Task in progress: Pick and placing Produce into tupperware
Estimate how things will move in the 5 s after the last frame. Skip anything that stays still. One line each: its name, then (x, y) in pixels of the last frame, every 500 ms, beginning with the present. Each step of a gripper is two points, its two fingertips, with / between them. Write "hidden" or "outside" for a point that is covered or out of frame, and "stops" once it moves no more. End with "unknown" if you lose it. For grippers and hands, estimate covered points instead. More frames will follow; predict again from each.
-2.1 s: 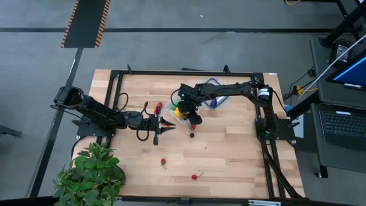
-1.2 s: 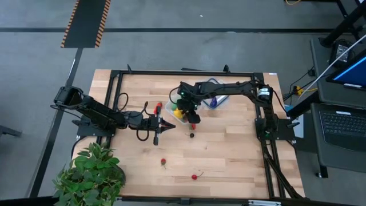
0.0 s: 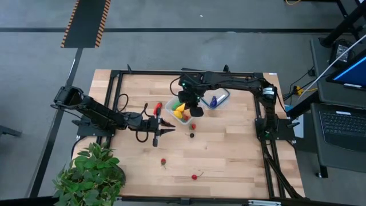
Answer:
robot's left gripper: (175, 127)/(175, 130) (175, 128)/(175, 129) (175, 128)/(175, 128) (175, 128)/(175, 129) (174, 117)/(175, 118) (169, 109)/(171, 112) (158, 107)/(160, 111) (154, 105)/(159, 110) stops
robot's right gripper: (185, 110)/(185, 110) (189, 111)/(189, 111) (199, 112)/(199, 112) (204, 116)/(204, 116) stops

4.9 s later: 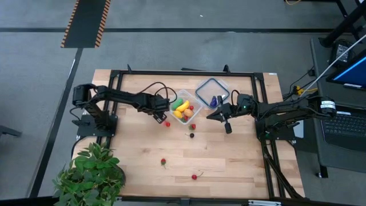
red chili pepper: hidden hidden hidden hidden hidden hidden hidden (158, 103) (160, 105) (163, 112) (164, 116)
robot's left gripper: (153, 107)/(158, 113) (157, 107)/(163, 112) (154, 107)/(160, 111) (157, 106)/(162, 111) (156, 108)/(160, 112) (157, 108)/(159, 110) (156, 106)/(157, 108) (157, 103)/(159, 105) (160, 107)/(162, 109) (167, 113)/(167, 115) (168, 117)/(168, 120)

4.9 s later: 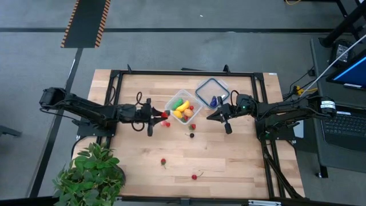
red chili pepper: (164, 115) (165, 121) (166, 116) (177, 113) (181, 106) (180, 100) (180, 100) (179, 98) (181, 101) hidden hidden
robot's left gripper: (167, 115)/(168, 118) (168, 121)/(167, 124) (169, 116)/(169, 118) (178, 113)/(179, 115) (181, 106)/(182, 108) (180, 101)/(181, 103) (179, 101)/(180, 103) (178, 98)/(179, 100) (180, 102)/(181, 104) (178, 104)/(179, 106) (177, 106)/(178, 108)

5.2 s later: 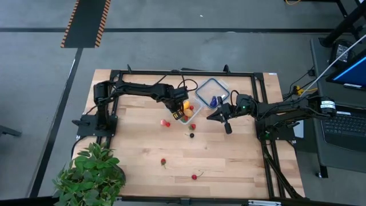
robot's left gripper: (176, 107)/(177, 109) (176, 109)/(177, 111) (175, 109)/(177, 112) (175, 106)/(178, 111) (175, 98)/(178, 104) (172, 97)/(175, 103) (169, 112)/(170, 118) (167, 124)/(166, 131) (165, 124)/(164, 131) (163, 120)/(162, 127) (165, 116)/(164, 123)
robot's right gripper: (207, 118)/(207, 118) (207, 118)/(207, 118) (207, 118)/(207, 118) (207, 119)/(207, 118) (207, 119)/(207, 118) (207, 119)/(207, 119) (207, 121)/(207, 121) (207, 120)/(207, 120) (203, 113)/(204, 111) (205, 112)/(208, 105) (203, 114)/(209, 106)

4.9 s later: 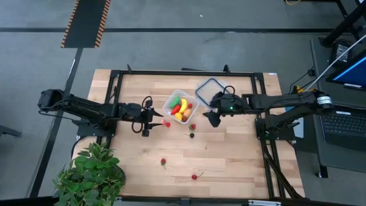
robot's left gripper: (163, 117)/(163, 124) (167, 114)/(166, 121) (167, 110)/(166, 117) (166, 111)/(166, 118) (166, 112)/(166, 119) (166, 114)/(166, 121) stops
robot's right gripper: (203, 114)/(209, 106) (206, 109)/(212, 103) (207, 106)/(215, 102) (210, 100)/(219, 98) (209, 101)/(218, 100) (208, 102)/(217, 101) (209, 103)/(218, 102) (209, 105)/(218, 104) (209, 105)/(218, 104) (212, 104)/(215, 103) (212, 104)/(215, 103)

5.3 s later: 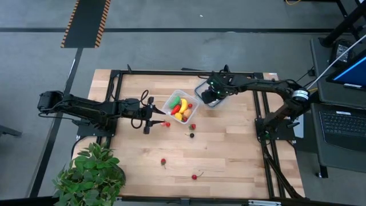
purple toy eggplant: hidden hidden hidden (192, 108) (192, 111) (193, 112) (192, 108) (187, 107) (182, 105) (178, 103) (177, 102)
robot's right gripper: (210, 99)/(212, 98) (206, 103)/(208, 103) (200, 107)/(201, 107) (191, 117)/(191, 115) (190, 123)/(190, 121) (191, 121)/(191, 119) (191, 117)/(191, 116) (186, 113)/(186, 112) (184, 110)/(185, 109) (180, 111)/(180, 110) (181, 112)/(181, 110)

